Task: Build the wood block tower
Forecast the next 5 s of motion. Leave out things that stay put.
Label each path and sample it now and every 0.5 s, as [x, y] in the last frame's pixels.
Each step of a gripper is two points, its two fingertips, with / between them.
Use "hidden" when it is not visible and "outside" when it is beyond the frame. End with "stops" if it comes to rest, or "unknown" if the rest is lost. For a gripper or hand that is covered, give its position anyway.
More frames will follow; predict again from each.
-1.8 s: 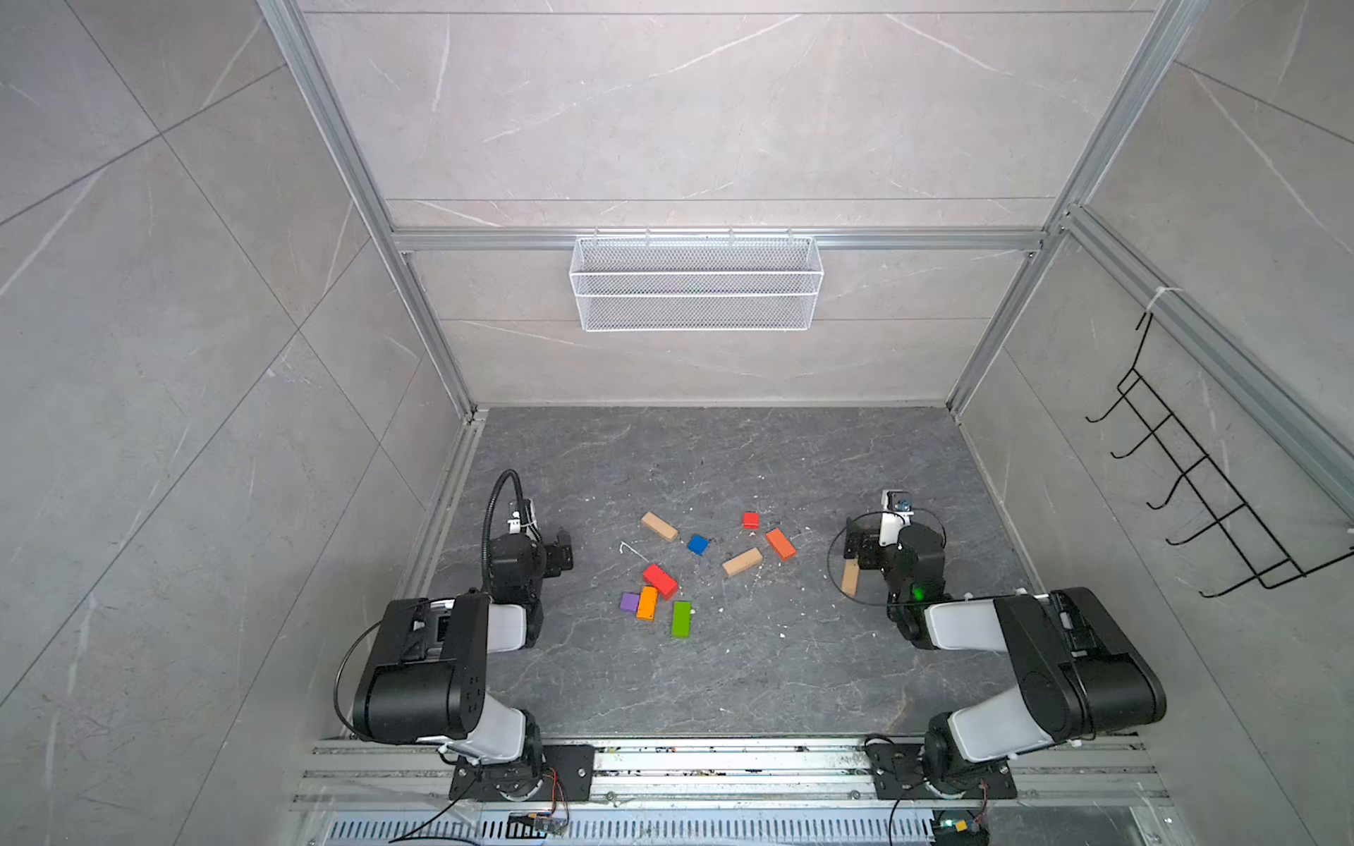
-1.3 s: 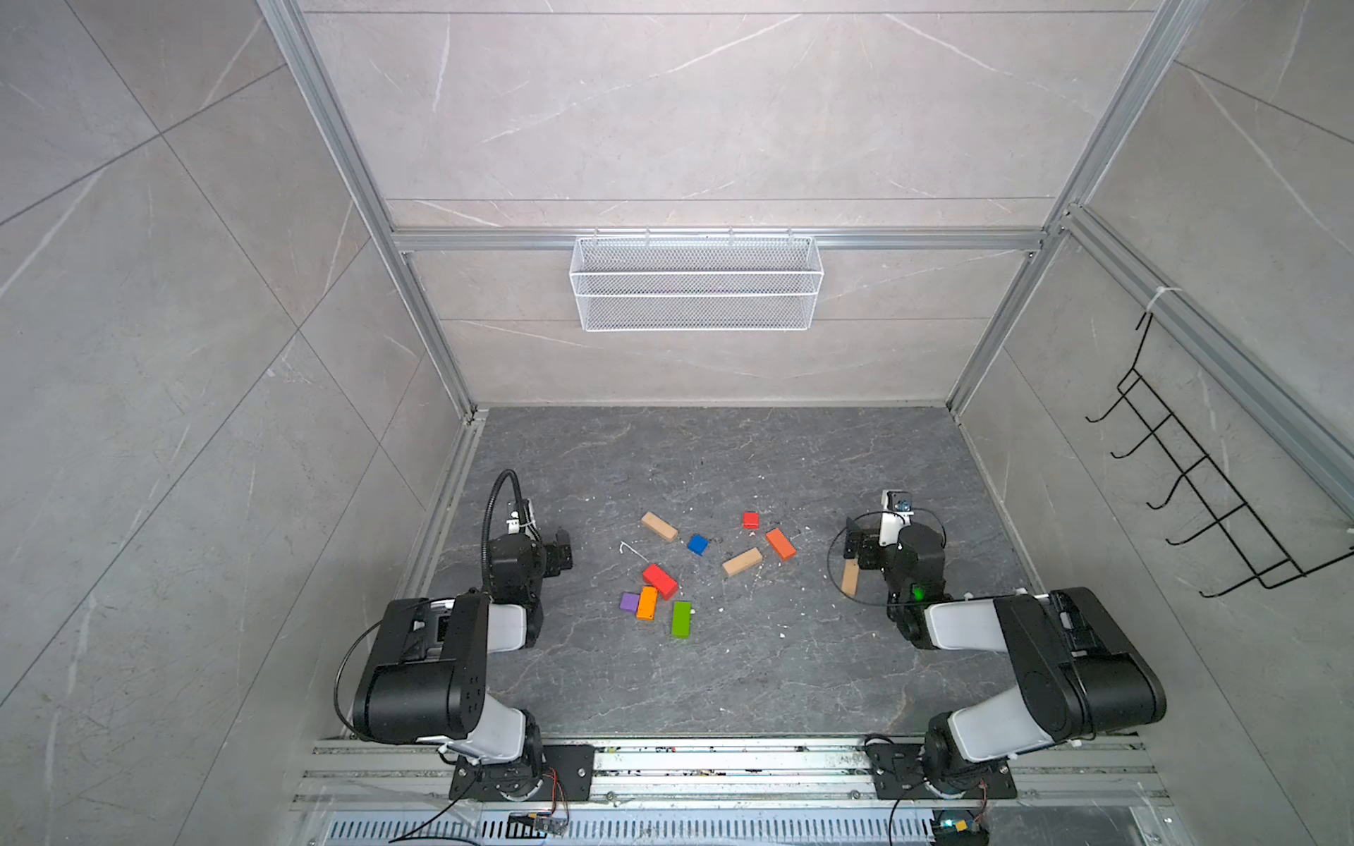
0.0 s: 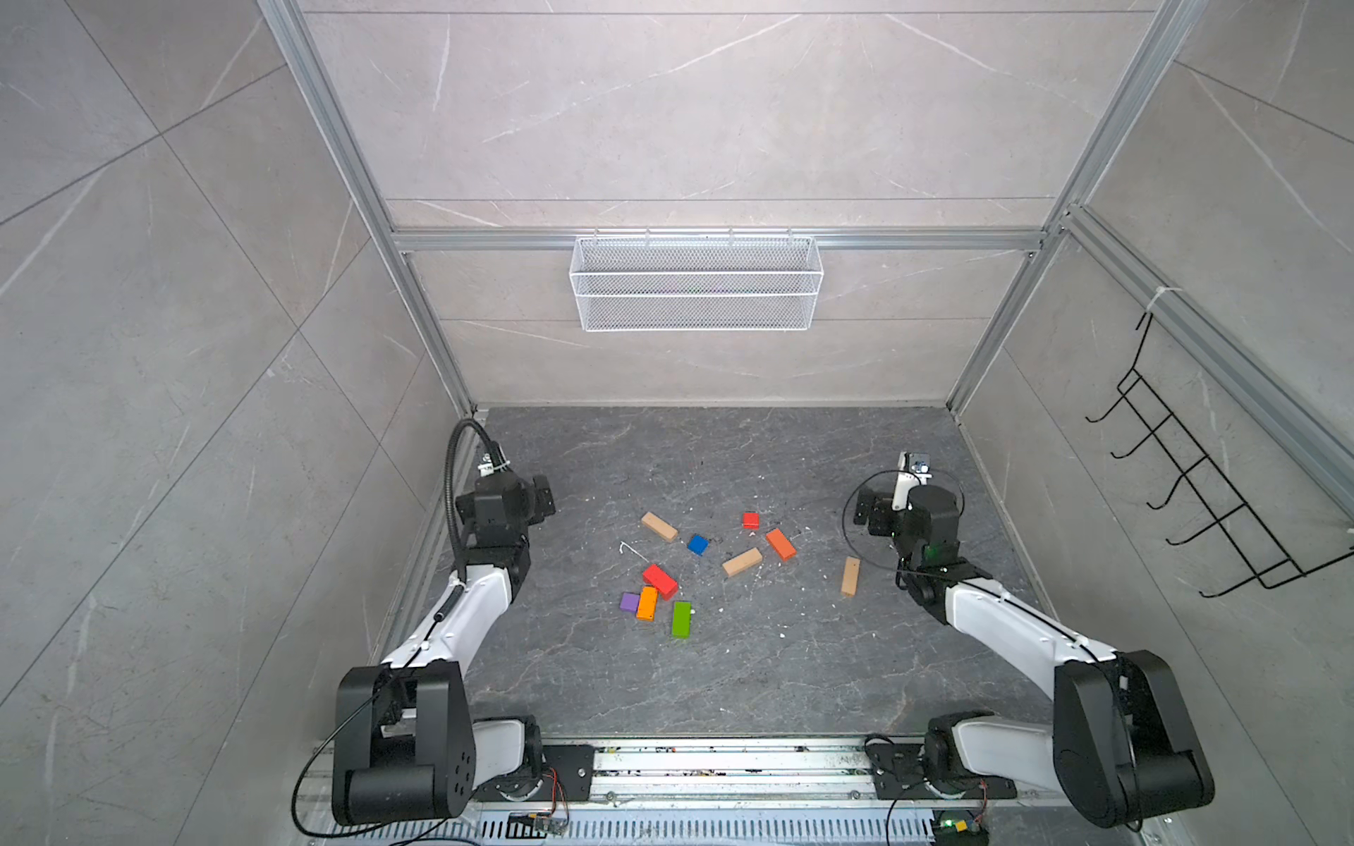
left gripper: [548, 489]/[552, 512] [565, 490]/[568, 511] [590, 489]/[590, 508] [625, 498]/[622, 515] [644, 503]/[638, 519] stops
right gripper: [859, 501]/[857, 522] [835, 505]/[834, 527] [804, 514]/[804, 537] [762, 535]/[768, 558] [735, 550]/[744, 573] [729, 553]/[740, 577] [733, 553]/[742, 575] [738, 554]/[745, 571] [746, 556]/[749, 573] stops

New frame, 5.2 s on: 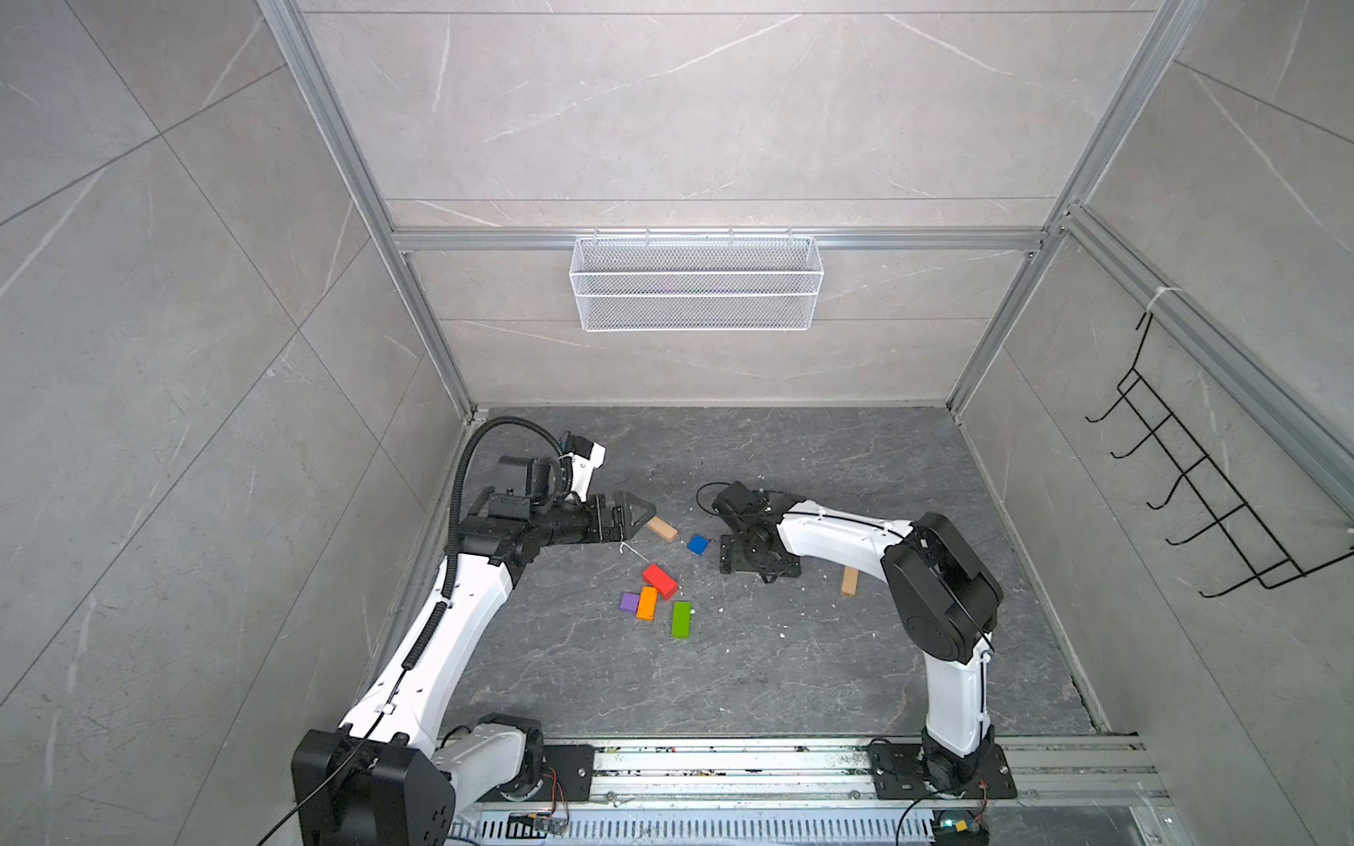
right gripper: [753, 552]/[753, 575] [755, 529]/[755, 554] [823, 544]/[821, 569] [844, 565]/[837, 591] [842, 565]/[834, 590] [836, 557]/[828, 580] [836, 547]/[834, 571] [837, 554]/[837, 574] [839, 557]/[839, 575] [840, 558]/[840, 574] [827, 569]/[827, 584]

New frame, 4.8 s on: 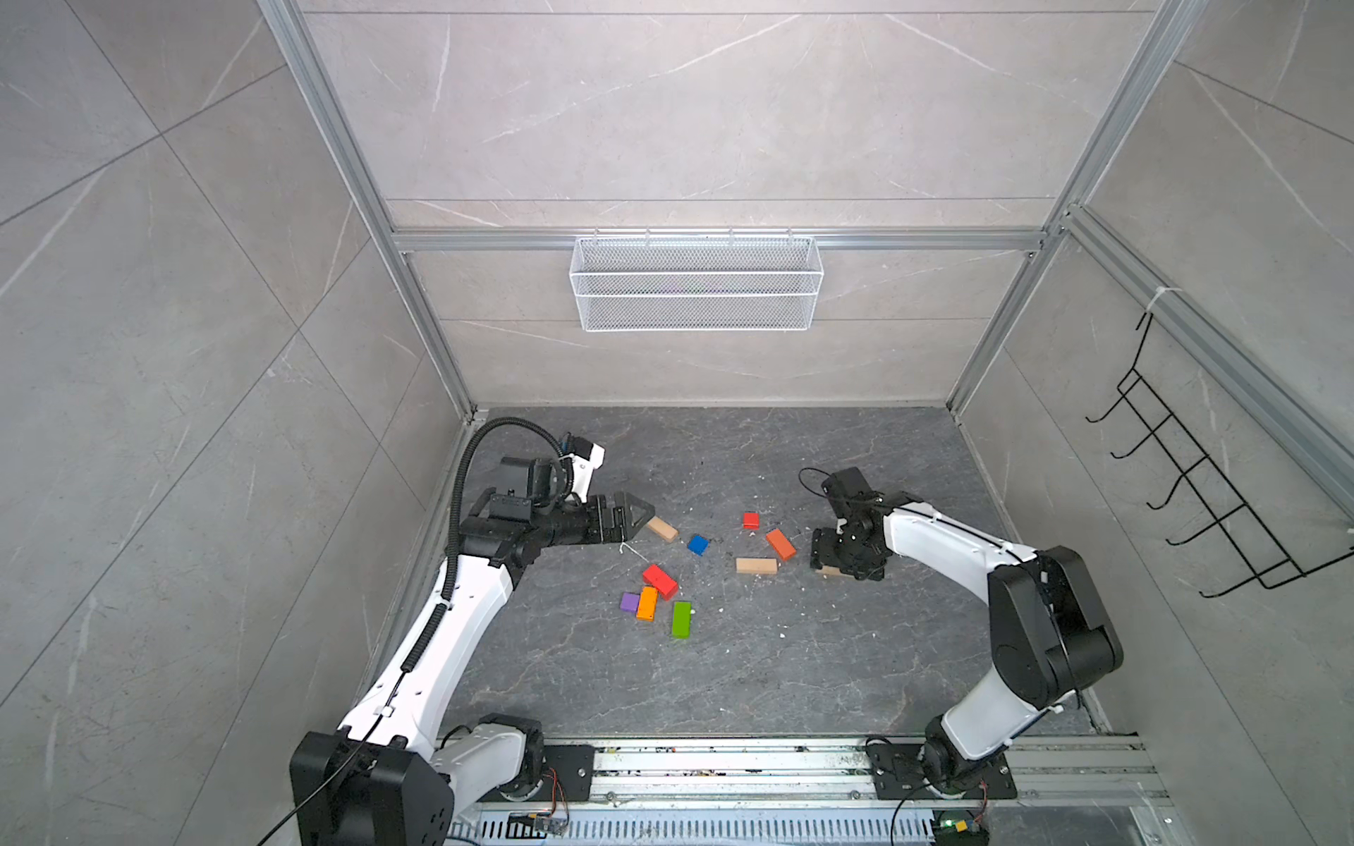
natural wood block: [842, 569] [804, 590] [772, 607] [768, 609] [768, 609] hidden hidden hidden hidden [757, 582] [757, 582]
right gripper: [842, 560]/[842, 575] [804, 582]/[804, 596] [772, 599]/[772, 613] [768, 601]/[768, 615] [768, 601]/[768, 618] [764, 593]/[764, 609] [761, 585]/[761, 600] [759, 580]/[759, 594] stops

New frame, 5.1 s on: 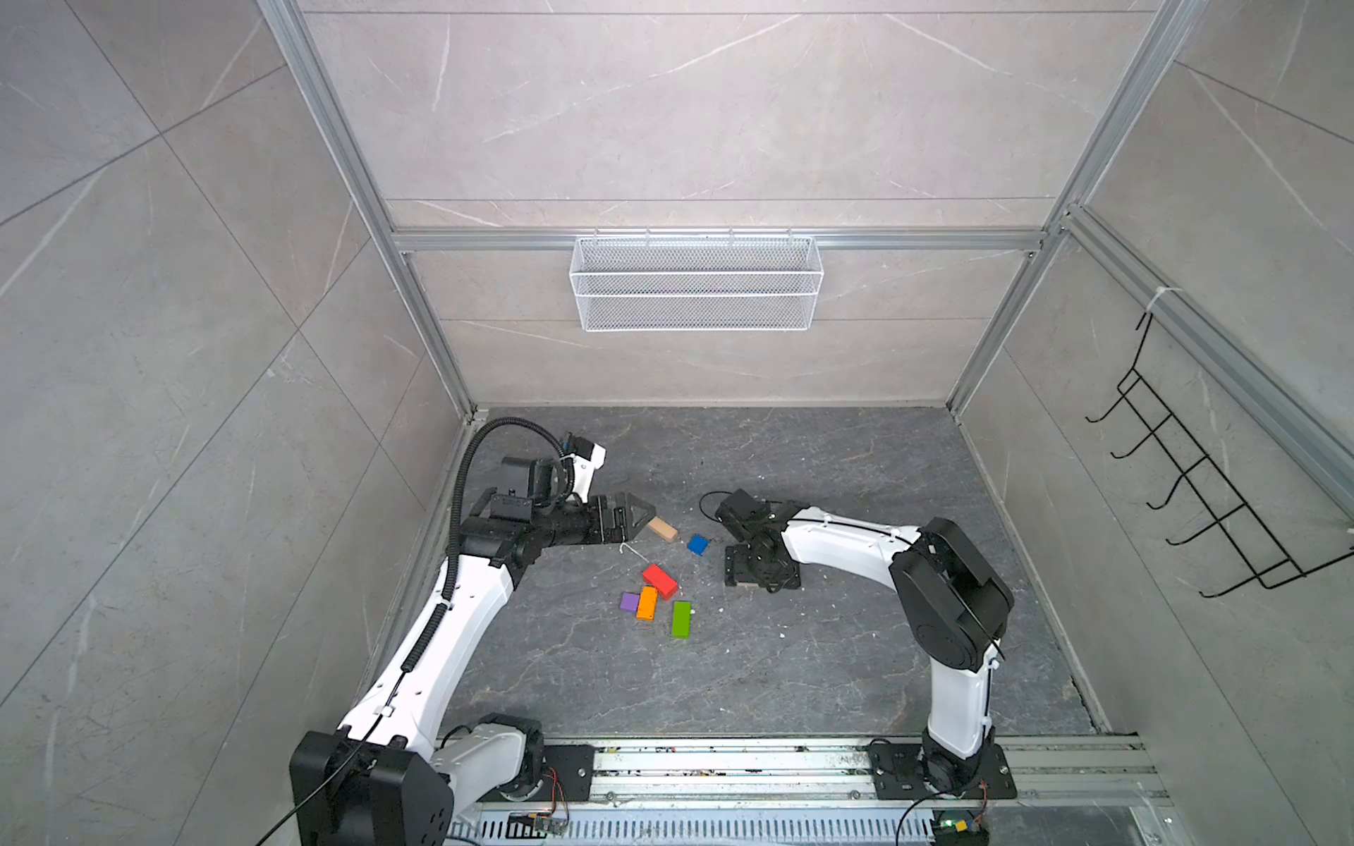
right gripper: [757, 573]/[757, 588] [755, 571]/[755, 588] [755, 565]/[755, 584] [753, 560]/[753, 582] [751, 558]/[751, 580] [748, 544]/[748, 567] [759, 547]/[761, 570] [763, 555]/[765, 578] [767, 558]/[769, 581] stops

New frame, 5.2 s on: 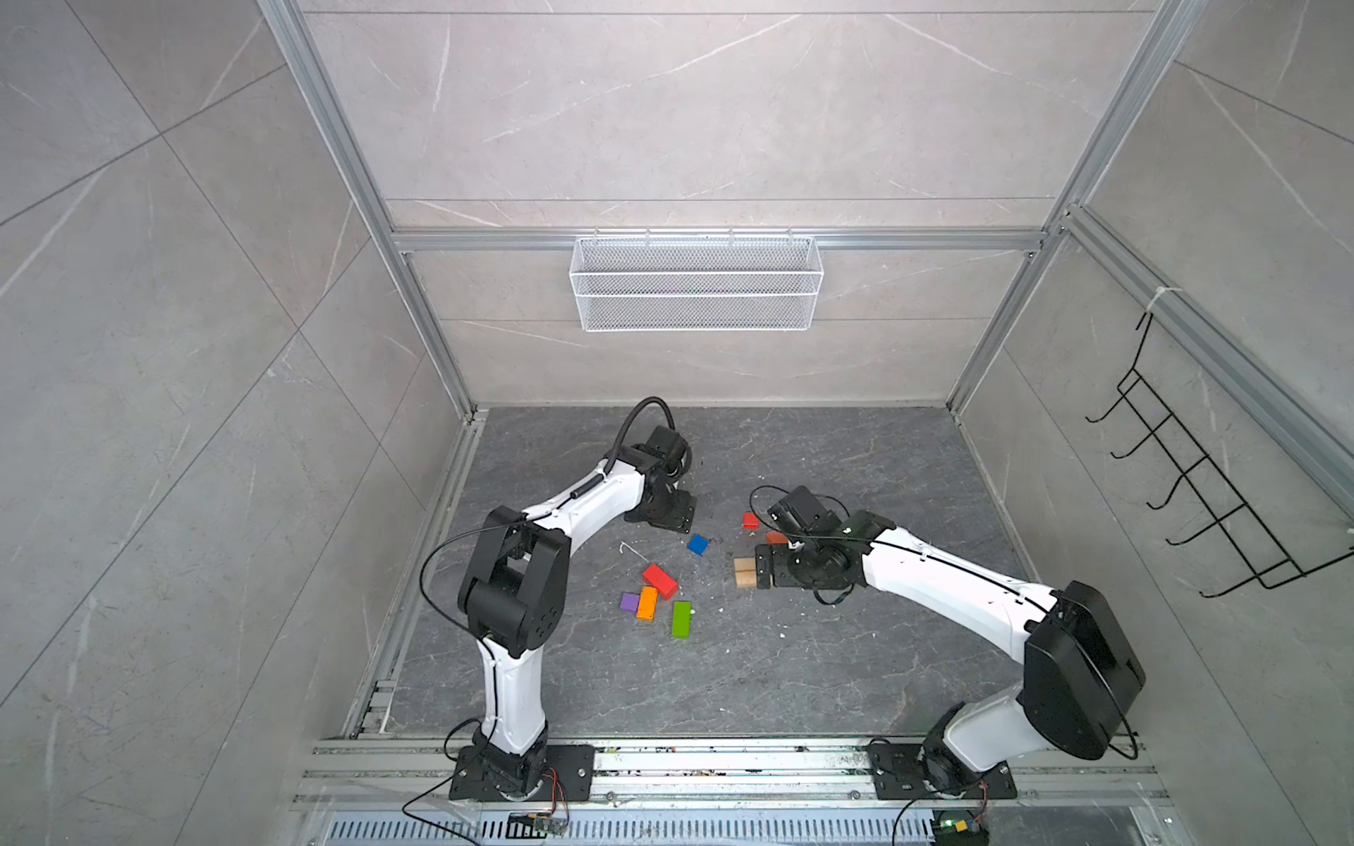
left gripper: [671, 514]/[664, 529] [705, 565]/[700, 579] [737, 620]/[732, 635] [743, 628]/[739, 643] [748, 627]/[744, 643] [746, 613]/[744, 637] [717, 569]/[715, 594] [679, 532]/[676, 557] [669, 527]/[664, 552] stops
right gripper: [774, 565]/[774, 588] [784, 551]/[784, 575] [800, 542]/[798, 568] [809, 558]/[807, 583] [815, 573]/[813, 599] [812, 586]/[810, 612] [786, 607]/[784, 634] [746, 624]/[743, 649] stops

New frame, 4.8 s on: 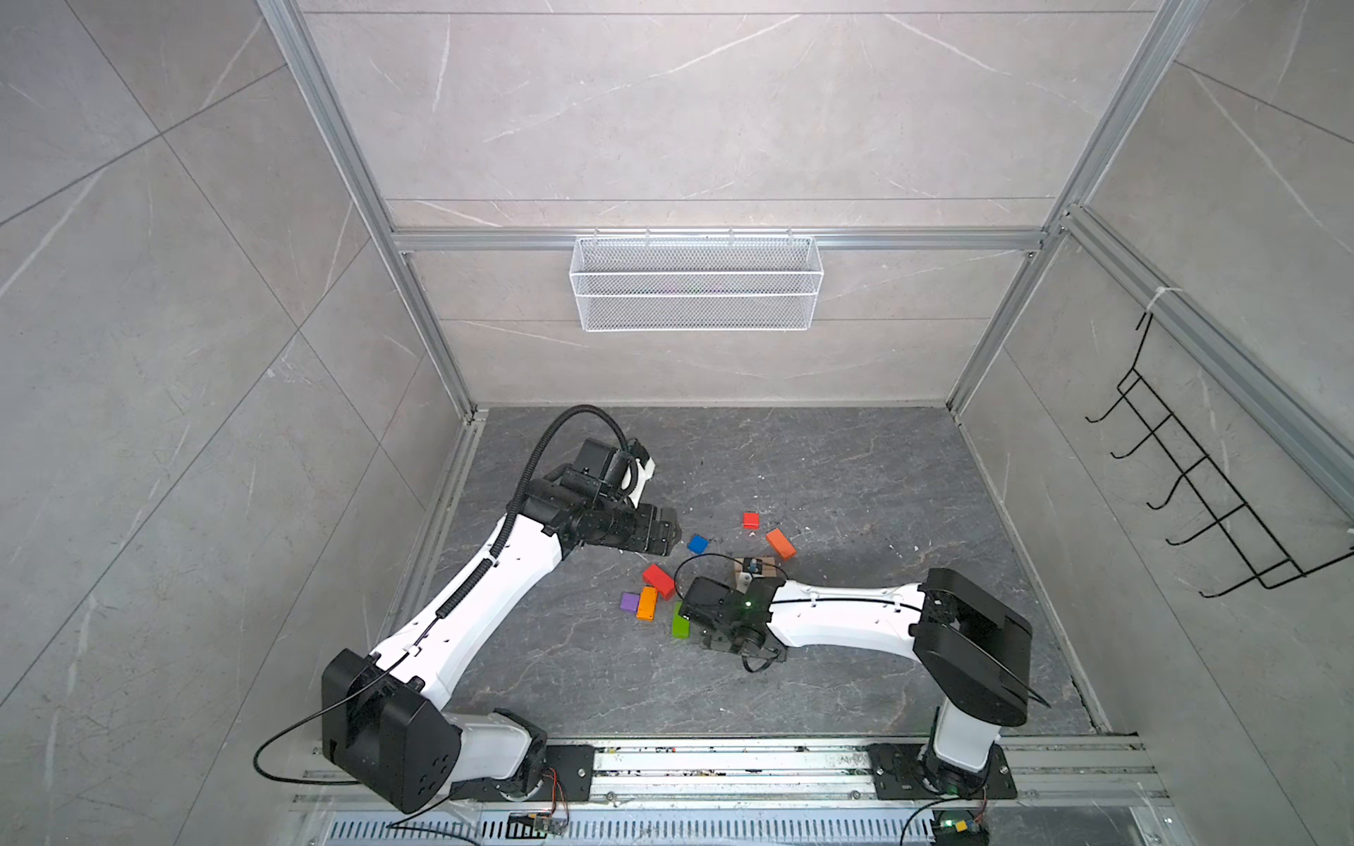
right gripper: [743, 626]/[738, 643] [745, 627]/[742, 644] [754, 630]/[752, 647] [770, 613]/[770, 628] [764, 603]/[764, 618] [759, 594]/[759, 609] [757, 588]/[757, 603] stops

